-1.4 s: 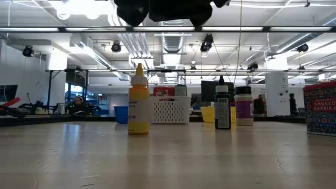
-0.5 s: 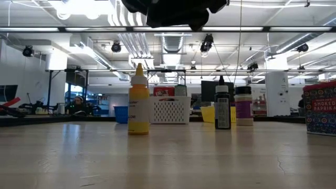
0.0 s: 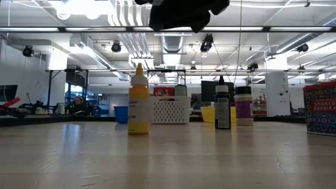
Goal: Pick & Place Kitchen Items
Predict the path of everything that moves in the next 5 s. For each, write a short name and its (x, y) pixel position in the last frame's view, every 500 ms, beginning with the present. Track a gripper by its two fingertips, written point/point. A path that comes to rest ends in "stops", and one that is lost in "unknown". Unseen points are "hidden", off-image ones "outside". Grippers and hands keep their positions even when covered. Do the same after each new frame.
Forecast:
small dark bottle: (156, 9) (156, 9) (156, 9) (156, 9) (149, 13) (138, 16) (131, 23) (128, 50) (130, 68) (131, 83) hidden
robot's left gripper: (166, 8)/outside (163, 8)/outside (163, 9)/outside (167, 5)/outside (163, 4)/outside (146, 7)/(143, 1) (140, 10)/(140, 7) (130, 45)/(132, 45) (128, 68)/(130, 68) (133, 83)/(135, 83) (131, 97)/(133, 97)
robot's right gripper: (155, 22)/(155, 27) (155, 23)/(155, 28) (155, 23)/(155, 28) (155, 24)/(155, 28) (155, 24)/(154, 27) (155, 23)/(155, 29) (181, 60)/(180, 64) (218, 27)/(217, 30) outside outside outside

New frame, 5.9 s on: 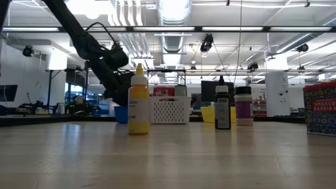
robot's left gripper: (131, 110)/(132, 110) (133, 111)/(135, 111) (132, 112)/(134, 112) (132, 112)/(134, 112) (131, 112)/(133, 111) (133, 92)/(135, 91) (144, 66)/(145, 63) (146, 55)/(145, 51) stops
robot's right gripper: outside outside outside outside outside outside (242, 21)/(242, 26) (236, 64)/(237, 67) (232, 75)/(234, 77) (227, 73)/(229, 76) (220, 85)/(222, 86)

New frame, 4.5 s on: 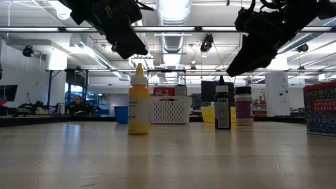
black squeeze bottle with white collar: (223, 105) (223, 105) (223, 105) (213, 89) (202, 70) (190, 50) (188, 46) (186, 41) (176, 34) (162, 25) (148, 16)
robot's left gripper: (146, 53)/(144, 47) (145, 54)/(143, 48) (145, 54)/(143, 49) (141, 62)/(138, 57) (146, 58)/(144, 53) (159, 46)/(153, 34) (179, 41)/(173, 29) (194, 42)/(191, 30) (195, 38)/(192, 29) (191, 38)/(189, 30) (164, 19)/(160, 11)
robot's right gripper: (227, 73)/(229, 76) (220, 85)/(222, 86) (219, 85)/(220, 86) (218, 83)/(218, 83) (204, 61)/(204, 62) (194, 29)/(194, 30) (191, 18)/(191, 19) (190, 17)/(190, 19) (190, 16)/(190, 17) (189, 16)/(189, 19) (187, 25)/(188, 32)

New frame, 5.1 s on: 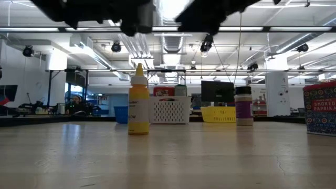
black squeeze bottle with white collar: (145, 14) (133, 9) (129, 5) (129, 4) (129, 7) (130, 11) (131, 14) (132, 17) (131, 17) (134, 24) (135, 25)
robot's left gripper: (155, 8)/outside outside outside outside outside (134, 7)/outside (117, 14)/outside (113, 22)/(98, 8) (130, 19)/(117, 7) (133, 12)/(121, 2) (136, 21)/(126, 12)
robot's right gripper: (178, 25)/(180, 32) (137, 9)/(143, 18) (124, 4)/(132, 14) (119, 4)/(126, 13) (120, 6)/(125, 11) (126, 23)/(130, 27) (133, 34)/(136, 37) (137, 37)/(140, 41) (136, 35)/(138, 39) (139, 40)/(141, 44) (140, 42)/(143, 46)

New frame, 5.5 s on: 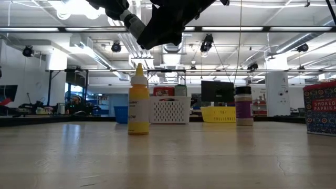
black squeeze bottle with white collar: (135, 26) (135, 26) (136, 26) (136, 27) (135, 28) (133, 35) (133, 49) (132, 64) (131, 77) (132, 84) (132, 92)
robot's left gripper: (134, 22)/(123, 12) (136, 26)/(128, 20) (133, 22)/(126, 16) (134, 21)/(127, 15) (132, 21)/(127, 17) (127, 28)/(122, 24) (123, 39)/(122, 36) (122, 65)/(121, 63) (130, 66)/(129, 64) (130, 79)/(130, 78) (132, 84)/(131, 83)
robot's right gripper: (140, 43)/(143, 47) (140, 43)/(143, 46) (140, 42)/(143, 46) (141, 44)/(143, 47) (141, 44)/(143, 47) (140, 42)/(144, 47) (162, 57)/(164, 62) (190, 41)/(191, 44) (216, 24)/(217, 26) (219, 30)/(219, 32) (218, 29)/(219, 31)

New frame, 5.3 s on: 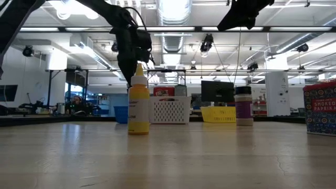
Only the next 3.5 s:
black squeeze bottle with white collar: (133, 97) (134, 101) (135, 104) hidden hidden hidden hidden hidden
robot's left gripper: (132, 87)/(131, 86) (131, 92)/(131, 91) (130, 99)/(130, 99) (137, 97)/(136, 97) (139, 97)/(139, 97) (140, 101)/(140, 101) (141, 100)/(141, 100) (139, 87)/(138, 87)

